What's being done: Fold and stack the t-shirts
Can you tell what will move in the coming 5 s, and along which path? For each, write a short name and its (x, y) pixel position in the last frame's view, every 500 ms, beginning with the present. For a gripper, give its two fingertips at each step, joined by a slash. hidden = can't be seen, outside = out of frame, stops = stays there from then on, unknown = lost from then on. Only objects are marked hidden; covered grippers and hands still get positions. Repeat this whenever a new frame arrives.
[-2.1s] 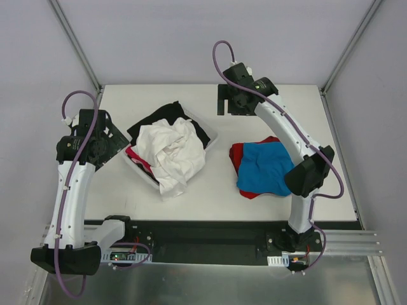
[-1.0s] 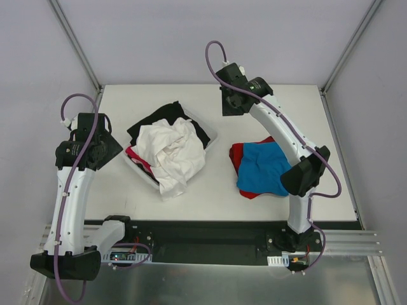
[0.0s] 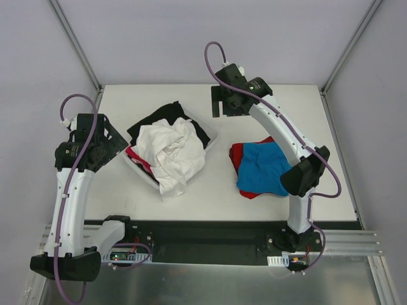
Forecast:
white plastic laundry basket: (169, 146) (169, 146) (168, 146) (161, 146) (150, 145) (147, 144) (147, 137) (148, 123) (137, 113) (129, 113) (129, 112)
white t-shirt: (170, 154) (170, 154) (170, 154) (160, 153) (148, 152) (145, 152) (144, 147) (143, 138) (124, 124) (115, 126) (116, 124)
black t-shirt: (169, 135) (169, 135) (169, 135) (162, 134) (153, 133) (151, 133) (151, 128) (151, 117) (142, 107) (134, 108) (134, 107)
robot's left gripper: (101, 163)/(122, 146) (139, 165)/(140, 165) (146, 162)/(146, 162) (124, 148)/(124, 148) (109, 145)/(110, 144) (104, 126)/(112, 119) (139, 163)/(139, 163) (135, 153)/(135, 153) (114, 134)/(114, 134) (103, 117)/(104, 116) (132, 158)/(132, 158)
robot's right gripper: (219, 114)/(243, 113) (230, 115)/(232, 114) (230, 116)/(233, 116) (232, 121)/(237, 121) (234, 123)/(234, 123) (229, 125)/(229, 125) (229, 131)/(229, 131) (236, 134)/(236, 134) (236, 146)/(236, 146) (226, 145)/(226, 145) (213, 143)/(213, 143)

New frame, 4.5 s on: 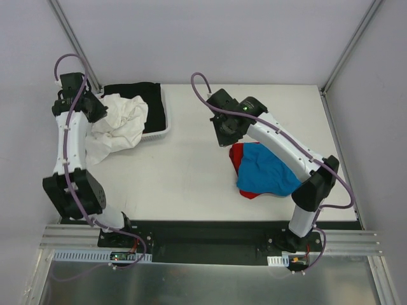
white plastic laundry basket: (128, 113) (129, 112) (130, 111) (129, 109) (123, 103) (121, 103) (120, 102) (120, 102) (120, 101) (120, 99) (119, 93)
white t-shirt: (114, 126) (116, 124) (118, 121) (117, 118) (108, 109) (106, 106) (103, 105) (103, 105) (98, 105) (97, 102) (102, 98)
black t-shirt: (134, 109) (134, 107) (135, 106) (135, 103) (128, 97) (126, 96) (125, 95) (125, 95) (125, 95) (125, 93) (123, 86)
robot's left gripper: (104, 115)/(104, 114) (132, 161)/(133, 161) (138, 151)/(139, 151) (152, 140)/(152, 140) (125, 140)/(125, 140) (121, 141)/(121, 141) (111, 139)/(111, 139) (116, 140)/(116, 139) (140, 142)/(140, 142) (137, 133)/(138, 133) (128, 118)/(128, 118)
robot's right gripper: (225, 145)/(225, 145) (213, 143)/(213, 143) (210, 142)/(210, 142) (208, 141)/(208, 141) (212, 139)/(212, 139) (214, 139)/(214, 139) (219, 142)/(219, 142) (220, 143)/(220, 143) (220, 141)/(220, 141) (221, 143)/(221, 143) (230, 159)/(230, 159)

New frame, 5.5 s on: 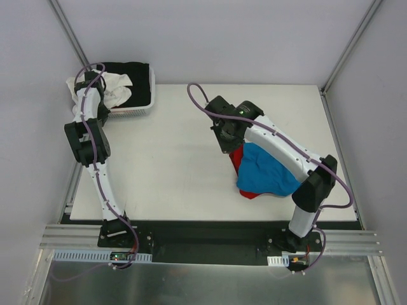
folded blue t-shirt: (268, 170) (268, 170) (268, 170) (267, 169) (265, 168) (262, 166) (258, 152) (275, 136) (279, 133) stops
folded red t-shirt: (263, 167) (263, 167) (263, 167) (262, 167) (261, 166) (259, 164) (258, 151) (274, 135) (279, 132) stops
robot's left gripper: (101, 125)/(102, 125) (131, 110)/(132, 109) (134, 141)/(134, 141) (136, 144)/(137, 143) (139, 146)/(140, 145) (139, 146)/(140, 145) (139, 146)/(140, 145) (142, 147)/(142, 146) (144, 148)/(145, 147) stops
robot's right gripper: (229, 151)/(229, 151) (244, 135)/(244, 135) (260, 154)/(260, 154) (265, 163)/(265, 163) (264, 166)/(264, 166) (253, 165)/(253, 165) (254, 149)/(254, 149) (273, 132)/(273, 132) (273, 126)/(273, 126) (276, 161)/(276, 161) (277, 155)/(277, 155)

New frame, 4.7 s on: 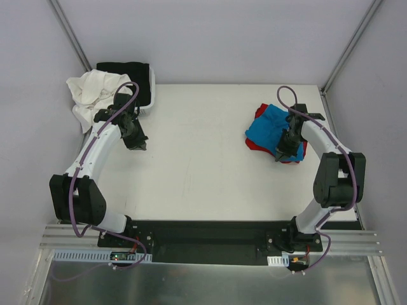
folded blue t-shirt: (279, 133) (279, 133) (281, 131) (281, 132) (281, 132) (288, 131) (292, 131) (292, 130) (289, 131) (296, 129) (300, 127)
folded red t-shirt: (279, 132) (279, 132) (280, 131) (280, 130) (281, 130) (284, 129) (287, 128) (287, 128) (285, 129) (290, 128) (293, 126)
robot's right gripper: (277, 160)/(277, 160) (275, 153)/(275, 153) (293, 139)/(293, 139) (287, 140)/(287, 140) (283, 149)/(283, 149) (297, 145)/(297, 145) (300, 144)/(300, 144) (292, 118)/(292, 118) (274, 135)/(274, 135) (280, 135)/(280, 135) (288, 134)/(288, 134)

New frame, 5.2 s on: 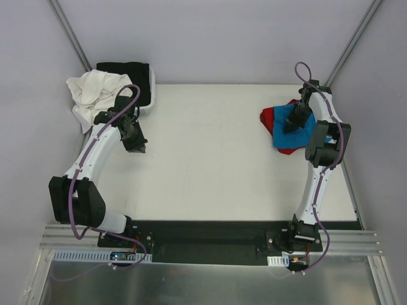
robot's left gripper: (144, 151)/(145, 150) (144, 154)/(145, 153) (144, 155)/(145, 154) (144, 155)/(145, 154) (144, 154)/(145, 154) (144, 154)/(145, 154) (144, 154)/(145, 154) (144, 154)/(145, 154) (144, 154)/(145, 154) (131, 147)/(149, 139) (112, 123)/(134, 114)
robot's right gripper: (285, 133)/(285, 133) (282, 127)/(282, 127) (272, 133)/(272, 133) (268, 135)/(268, 135) (264, 133)/(264, 133) (269, 124)/(269, 124) (274, 123)/(274, 123) (274, 123)/(274, 123) (272, 122)/(272, 122) (235, 103)/(250, 111) (227, 130)/(245, 135)

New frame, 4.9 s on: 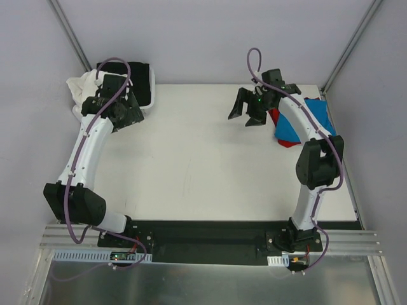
white t-shirt: (97, 97) (97, 97) (97, 97) (97, 97) (97, 97) (99, 96) (99, 95) (102, 95) (124, 133) (141, 166) (144, 164)
robot's left gripper: (117, 128)/(138, 120) (105, 120)/(121, 112) (91, 123)/(116, 113) (101, 120)/(113, 115) (100, 100)/(119, 87) (96, 106)/(111, 92) (104, 102)/(105, 102) (99, 86)/(100, 86) (136, 126)/(137, 125) (152, 161)/(153, 161) (160, 150)/(161, 150)
robot's right gripper: (229, 118)/(246, 124) (239, 129)/(242, 129) (227, 138)/(248, 135) (231, 123)/(232, 122) (229, 126)/(243, 125) (230, 121)/(243, 122) (235, 126)/(245, 128) (222, 132)/(230, 133) (218, 135)/(218, 135) (212, 142)/(212, 142) (204, 146)/(204, 146)

